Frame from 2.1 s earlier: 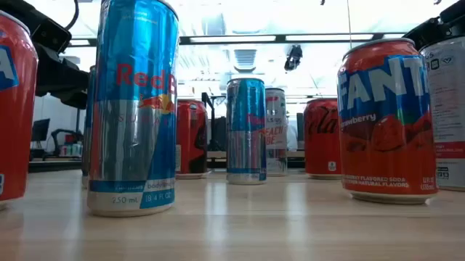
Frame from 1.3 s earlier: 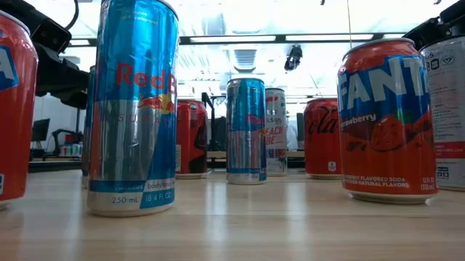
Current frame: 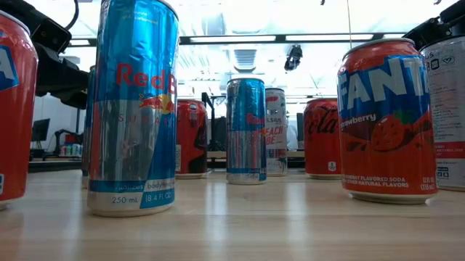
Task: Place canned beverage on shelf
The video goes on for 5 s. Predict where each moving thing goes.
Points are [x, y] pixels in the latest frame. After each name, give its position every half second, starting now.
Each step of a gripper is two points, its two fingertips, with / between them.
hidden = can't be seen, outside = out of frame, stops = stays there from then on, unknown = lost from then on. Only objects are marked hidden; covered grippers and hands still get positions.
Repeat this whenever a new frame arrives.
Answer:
robot's left gripper: [89, 83]/[89, 83] [89, 83]/[89, 83] [107, 12]/[107, 12] outside [120, 12]/[120, 12] [124, 56]/[124, 56] [100, 79]/[100, 79] [101, 92]/[106, 91] [96, 100]/[114, 102] [98, 105]/[118, 108] [98, 104]/[119, 107]
robot's right gripper: [365, 104]/[365, 104] [365, 104]/[365, 104] [357, 79]/[357, 79] [348, 29]/[348, 29] [333, 28]/[333, 28] [332, 26]/[332, 26] stops

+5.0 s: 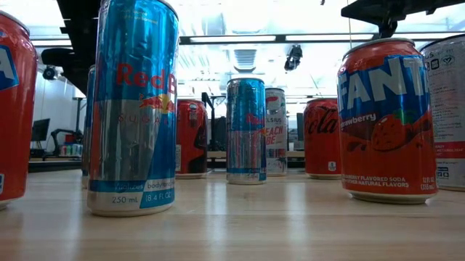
red soda can: hidden hidden hidden hidden hidden hidden [185, 29] [227, 37] [240, 74] [252, 90] hidden
robot's left gripper: [98, 104]/[119, 107] [92, 104]/[121, 109] [90, 110]/[120, 115] [91, 122]/[121, 126] [94, 127]/[117, 130] [129, 78]/[149, 76] [177, 17]/[194, 11] [221, 27]/[238, 27] [237, 67]/[254, 68] [248, 85]/[264, 86] [247, 93]/[264, 94]
robot's right gripper: [332, 23]/[332, 23] [332, 23]/[332, 23] [332, 25]/[332, 25] [332, 25]/[332, 25] [332, 26]/[332, 26] [332, 26]/[332, 26] [332, 25]/[332, 25] [335, 3]/[335, 3] [342, 5]/[342, 5] stops

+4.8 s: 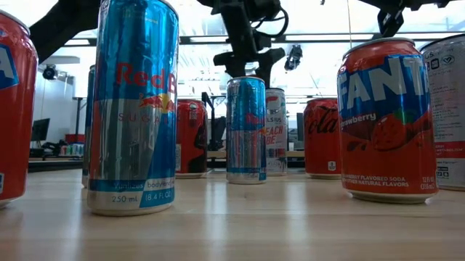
robot's left gripper: [247, 89]/[263, 90] [248, 103]/[264, 104] [245, 114]/[261, 115] [247, 119]/[263, 119] [247, 119]/[263, 119] [246, 120]/[264, 119] [239, 100]/[259, 101] [216, 45]/[228, 52] [174, 33]/[180, 39] [178, 23]/[177, 16] [172, 20]/[173, 16]
robot's right gripper: [344, 7]/[344, 7] [344, 8]/[344, 8] [344, 9]/[344, 9] [344, 9]/[344, 9] [344, 9]/[344, 9] [345, 10]/[345, 10] [343, 10]/[343, 11] [314, 27]/[314, 27] [268, 48]/[268, 48] [253, 69]/[253, 69] [267, 84]/[267, 84]

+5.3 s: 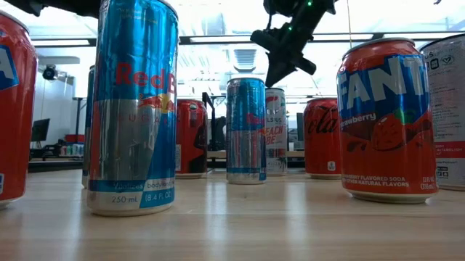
robot's left gripper: [174, 22]/[173, 24] [172, 30]/[172, 30] [170, 15]/[170, 15] [167, 39]/[167, 39] stops
robot's right gripper: [267, 87]/[267, 87] [267, 95]/[267, 95] [261, 94]/[261, 94] [242, 92]/[242, 92] [241, 99]/[241, 99] [248, 98]/[248, 98] [243, 105]/[243, 105] [242, 105]/[242, 105] [242, 103]/[242, 103] [240, 89]/[240, 89] [258, 109]/[258, 109]

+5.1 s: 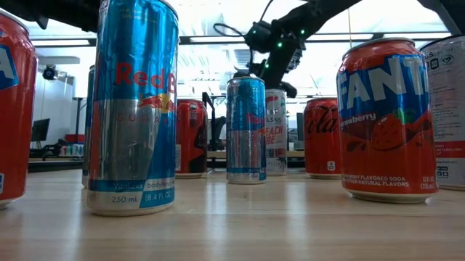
robot's right gripper: [256, 114]/[256, 114] [247, 116]/[247, 116] [237, 111]/[237, 111] [240, 87]/[240, 87] [248, 100]/[248, 100] [248, 114]/[248, 114] [250, 115]/[250, 115] [244, 120]/[244, 120] [247, 119]/[247, 119] [252, 123]/[252, 123] [238, 119]/[238, 119]

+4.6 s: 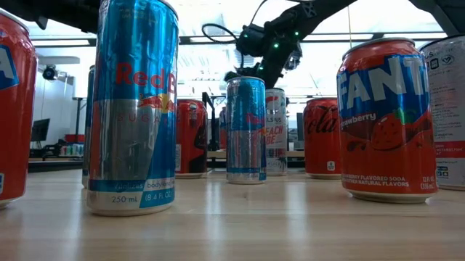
robot's left gripper: [169, 44]/[169, 44] [169, 44]/[169, 44] [169, 44]/[169, 44] [188, 26]/[188, 26] [226, 45]/[226, 45] [230, 90]/[230, 90] [231, 106]/[231, 106] [231, 114]/[231, 114] [237, 102]/[237, 102] [232, 102]/[232, 102] [232, 103]/[232, 103]
robot's right gripper: [245, 121]/[245, 121] [239, 120]/[239, 120] [256, 98]/[256, 98] [271, 76]/[271, 76] [288, 49]/[288, 49] [295, 58]/[295, 58] [296, 61]/[296, 61] stops

